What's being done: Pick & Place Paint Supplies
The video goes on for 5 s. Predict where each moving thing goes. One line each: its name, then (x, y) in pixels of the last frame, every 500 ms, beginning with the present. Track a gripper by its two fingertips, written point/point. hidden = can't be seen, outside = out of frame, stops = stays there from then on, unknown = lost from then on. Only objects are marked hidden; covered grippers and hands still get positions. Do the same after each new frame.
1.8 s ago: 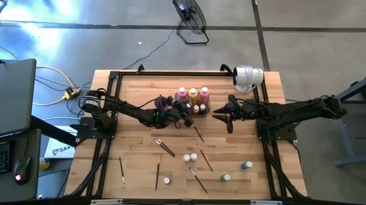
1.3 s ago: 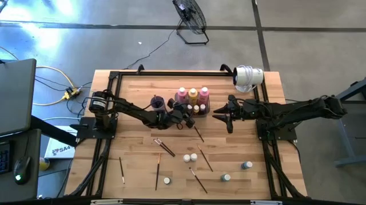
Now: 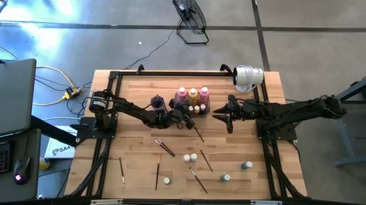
robot's left gripper: (191, 106)/(195, 110) (190, 102)/(195, 109) (193, 104)/(197, 112) (167, 109)/(172, 117) (145, 110)/(152, 117) (150, 115)/(154, 120) (155, 119)/(155, 119) (156, 117)/(156, 117) (164, 119)/(164, 119) (158, 113)/(158, 113) (156, 126)/(156, 126)

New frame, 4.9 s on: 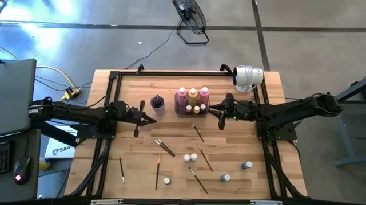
robot's left gripper: (157, 123)/(157, 123) (153, 134)/(153, 134) (152, 134)/(152, 134) (153, 133)/(153, 133) (155, 129)/(155, 129) (157, 122)/(157, 122) (157, 122)/(157, 122) (157, 121)/(157, 121) (157, 122)/(157, 122) (156, 123)/(156, 123) (156, 125)/(156, 125)

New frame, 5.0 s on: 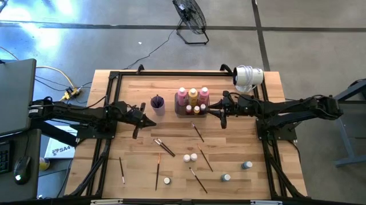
robot's left gripper: (156, 125)/(156, 125) (156, 125)/(156, 125) (156, 127)/(156, 127) (152, 138)/(152, 138) (149, 147)/(149, 147) (148, 149)/(146, 150) (148, 149)/(140, 158) (154, 158)/(146, 166) (164, 168)/(155, 176) (170, 174)/(161, 181) (170, 179)/(160, 186)

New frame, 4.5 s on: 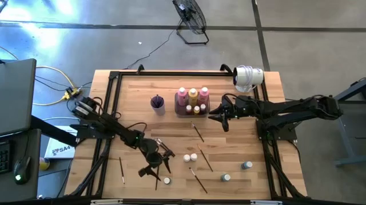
small dark paint bottle with white cap: (168, 181) (168, 181) (168, 181) (167, 181) (167, 181) (168, 182) (168, 182) (168, 182) (169, 181) (171, 168) (174, 151)
robot's left gripper: (170, 174)/(161, 181) (170, 179)/(160, 186) (174, 182)/(165, 189) (174, 182)/(164, 189) (173, 183)/(165, 189) (173, 185)/(168, 189) (173, 186)/(168, 189) (173, 186)/(168, 189) (173, 185)/(169, 188) (177, 172)/(174, 176) (179, 149)/(179, 154)

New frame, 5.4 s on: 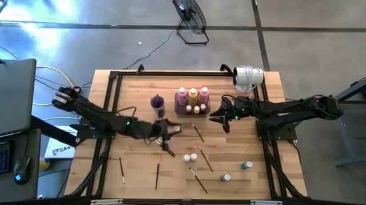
small dark paint bottle with white cap: (177, 129) (179, 107) (180, 104) (180, 105) (180, 105) (180, 106) (181, 106) (180, 107) (180, 108) (183, 109) (184, 108)
robot's left gripper: (182, 124)/(182, 129) (183, 103)/(185, 107) (183, 99)/(185, 102) (183, 100)/(185, 104) (183, 101)/(186, 104) (183, 101)/(186, 105) (183, 100)/(186, 104) (183, 100)/(186, 104) (181, 102)/(184, 105) (184, 103)/(187, 105) (185, 103)/(188, 106)

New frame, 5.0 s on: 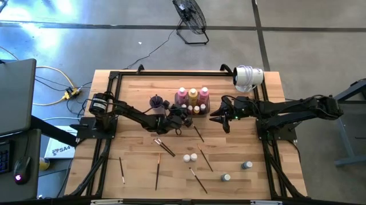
robot's left gripper: (185, 103)/(188, 106) (185, 104)/(190, 108) (184, 101)/(190, 107) (174, 101)/(180, 107) (167, 106)/(173, 113) (152, 109)/(156, 116) (154, 115)/(157, 123) stops

